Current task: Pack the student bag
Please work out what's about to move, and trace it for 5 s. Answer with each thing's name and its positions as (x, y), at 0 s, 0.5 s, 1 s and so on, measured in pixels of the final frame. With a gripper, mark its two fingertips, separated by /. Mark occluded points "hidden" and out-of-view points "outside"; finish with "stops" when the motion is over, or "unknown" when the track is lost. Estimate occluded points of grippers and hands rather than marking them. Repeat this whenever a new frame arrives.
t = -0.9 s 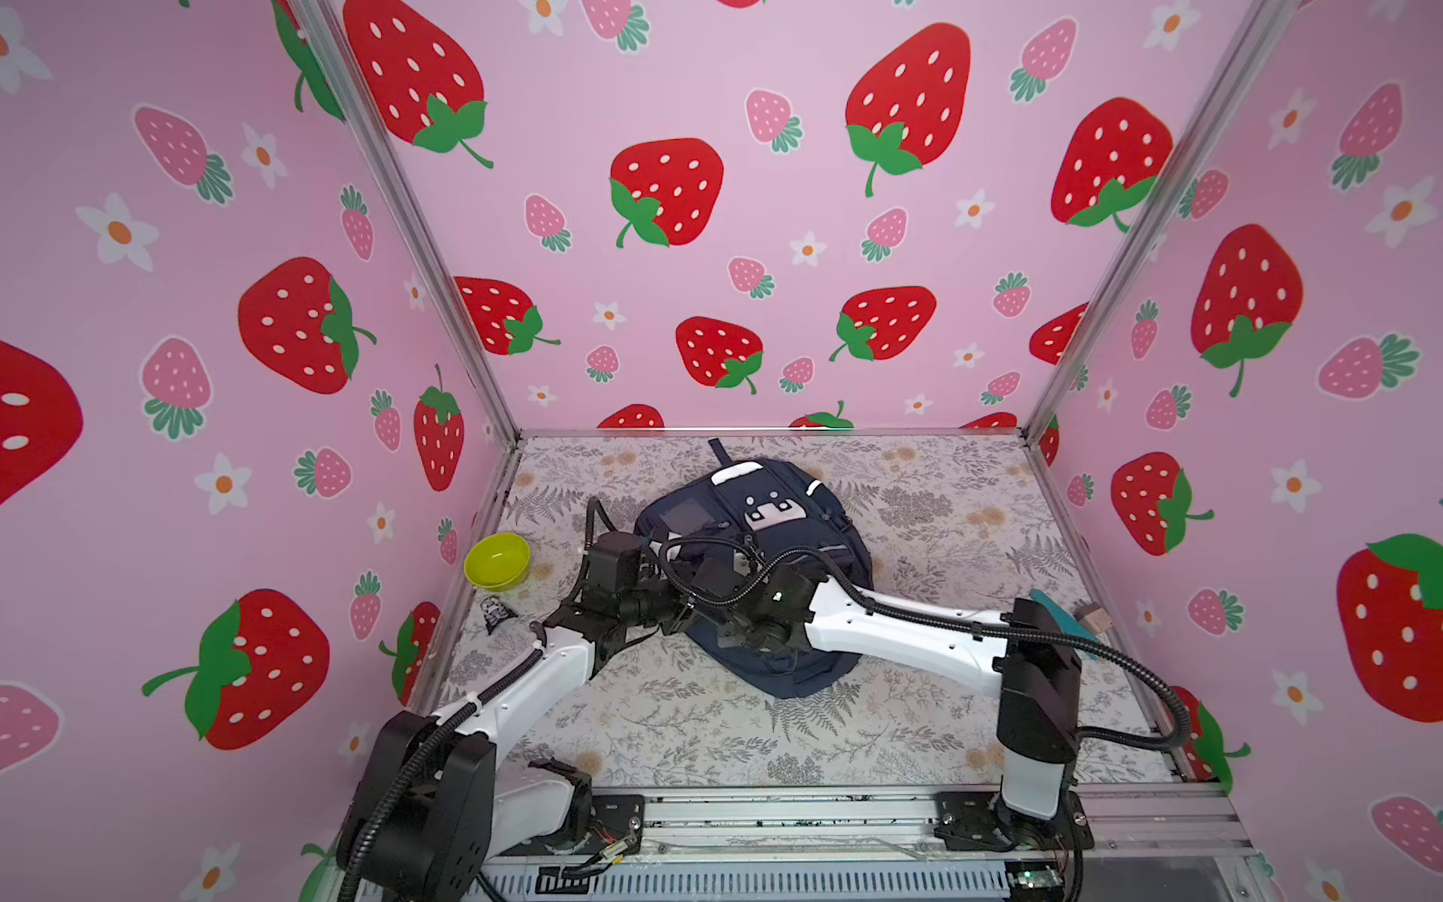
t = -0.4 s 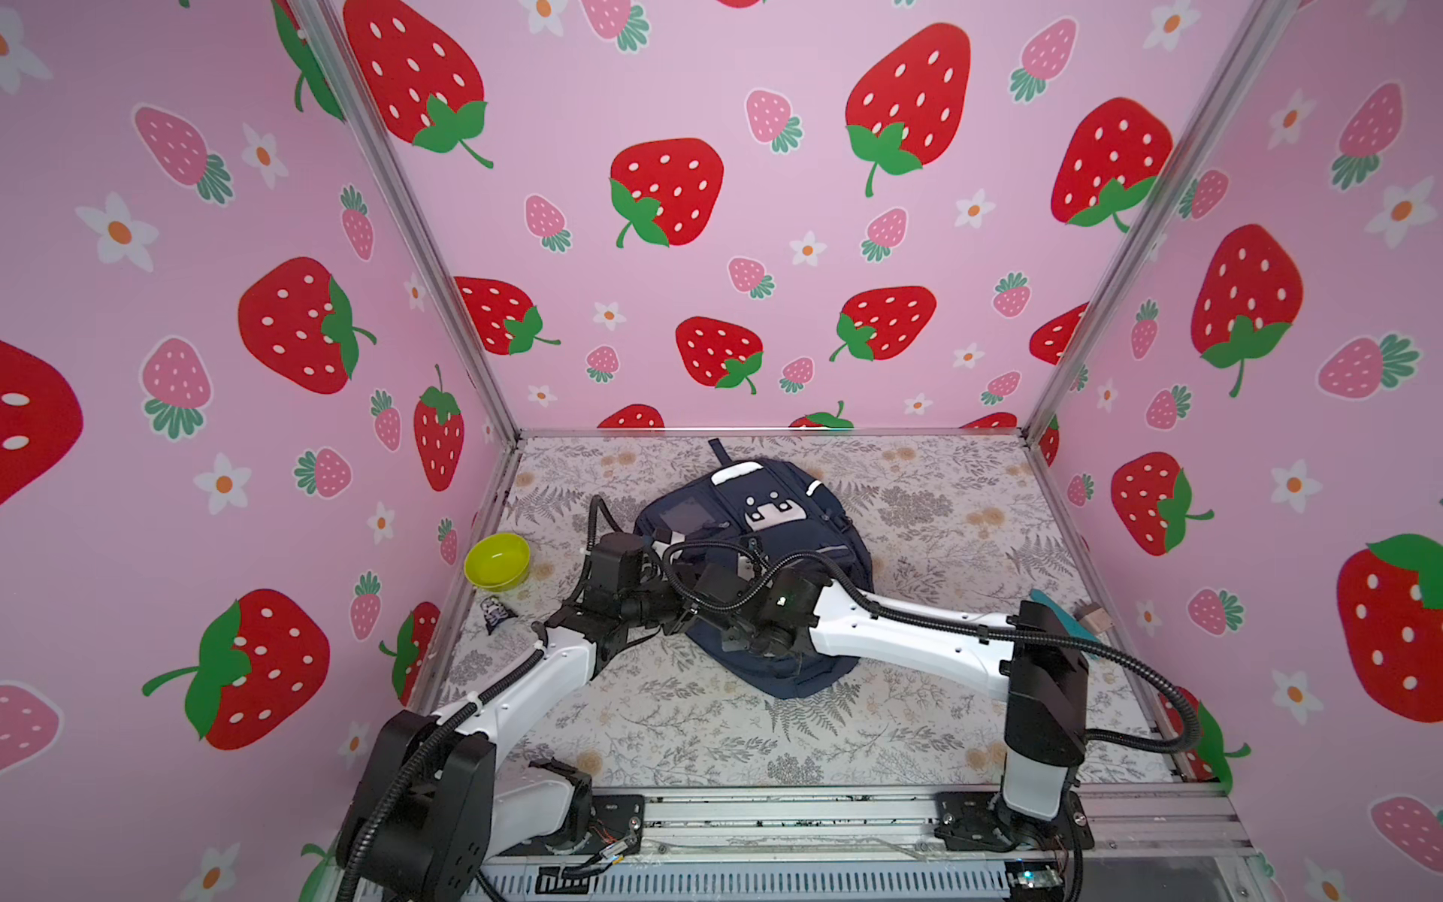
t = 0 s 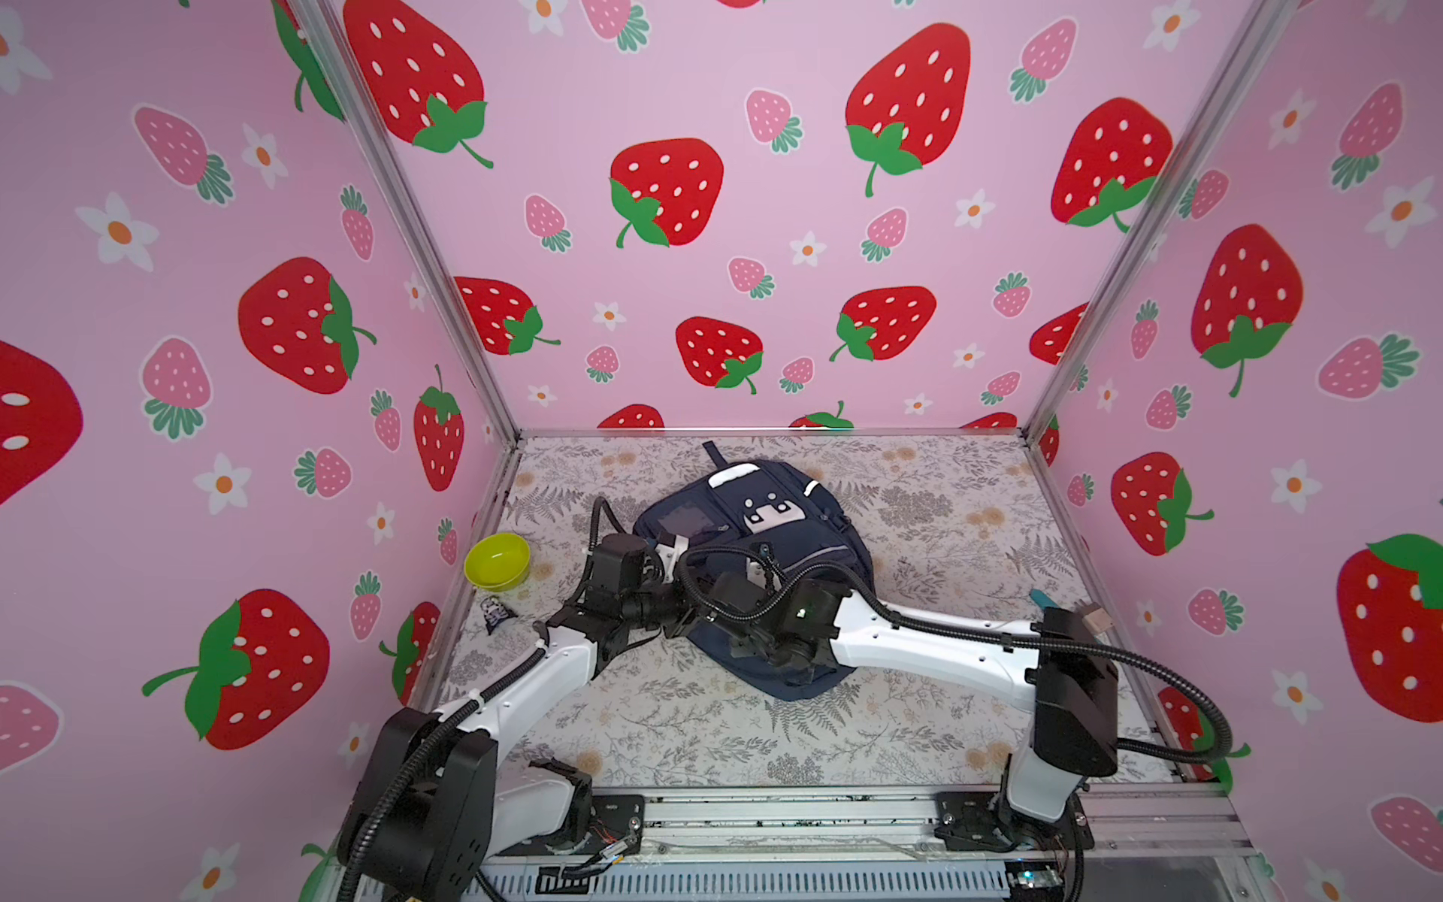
navy blue backpack: (760, 573) (781, 562) (787, 559) (784, 563) (779, 567) (763, 575) (739, 589) stops
robot's left gripper: (730, 596)/(732, 594) (698, 585)/(699, 585) (715, 594)/(722, 584) (790, 615)/(807, 592) (809, 599)/(811, 596) (757, 598)/(759, 595) (648, 579)/(652, 568) (681, 607)/(697, 586) (726, 622)/(739, 601) (731, 613)/(732, 612) (728, 612)/(729, 611)
robot's right gripper: (758, 620)/(761, 620) (828, 613)/(830, 614) (839, 612)/(841, 612) (822, 620)/(824, 620) (820, 628)/(822, 628) (845, 606)/(847, 606) (785, 627)/(787, 626) (772, 634)/(774, 634) (767, 642)/(768, 641) (802, 625)/(804, 625) (816, 599)/(817, 599)

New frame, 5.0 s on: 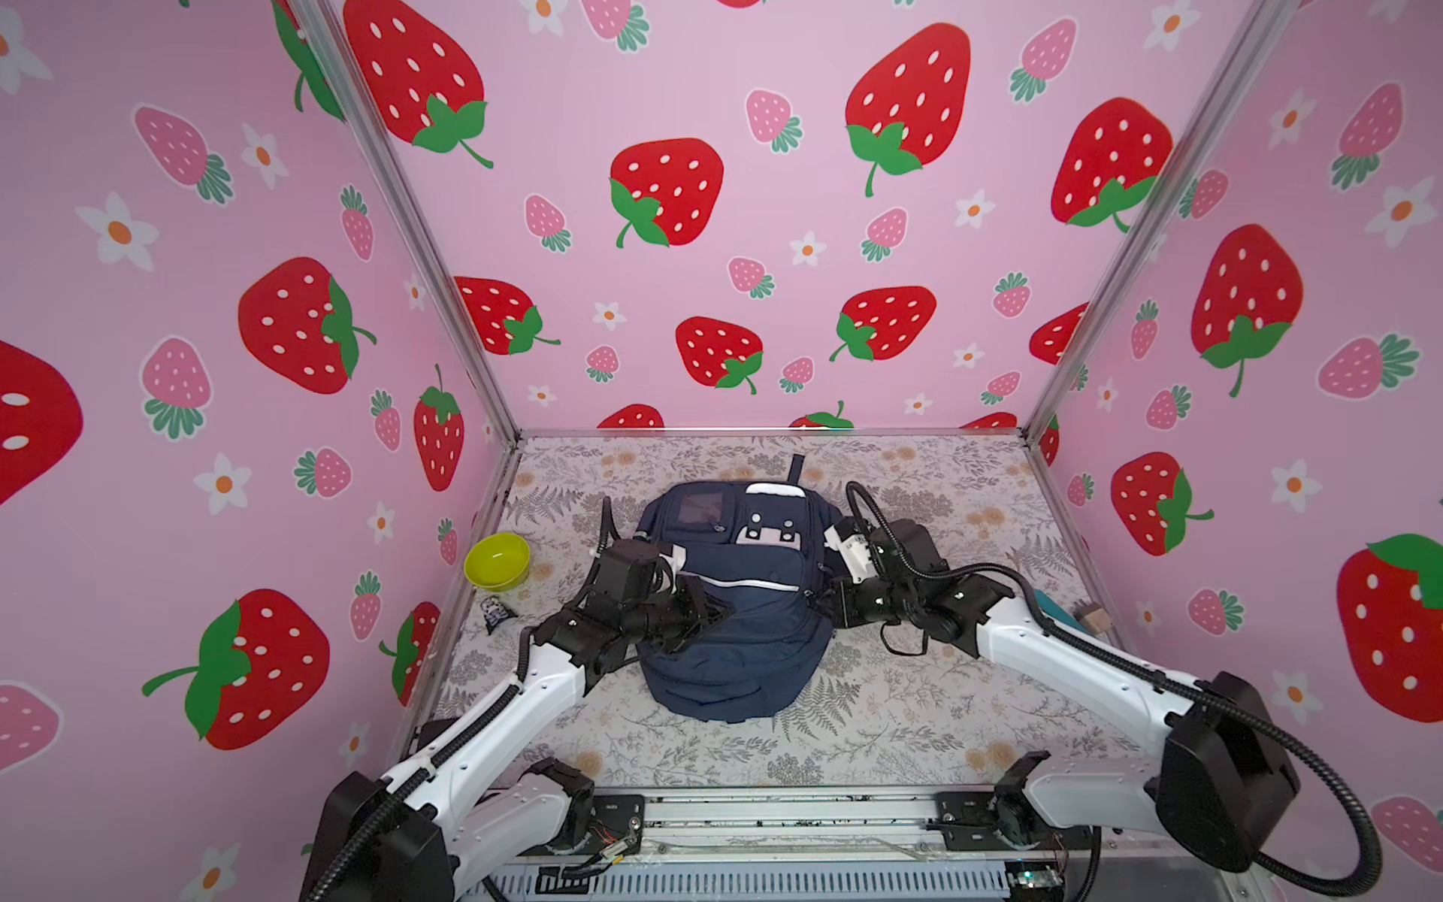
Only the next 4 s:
robot's left gripper: (728, 611)/(729, 610) (734, 608)/(735, 607) (760, 598)/(761, 597) (728, 584)/(769, 562) (564, 552)/(621, 533) (570, 573)/(622, 566) (584, 559)/(633, 557) stops
robot's right gripper: (816, 597)/(817, 597) (819, 590)/(821, 590) (837, 582)/(840, 583) (891, 514)/(930, 520) (994, 559)/(1055, 588) (1011, 580)/(1067, 610) (957, 547)/(1012, 557) stops

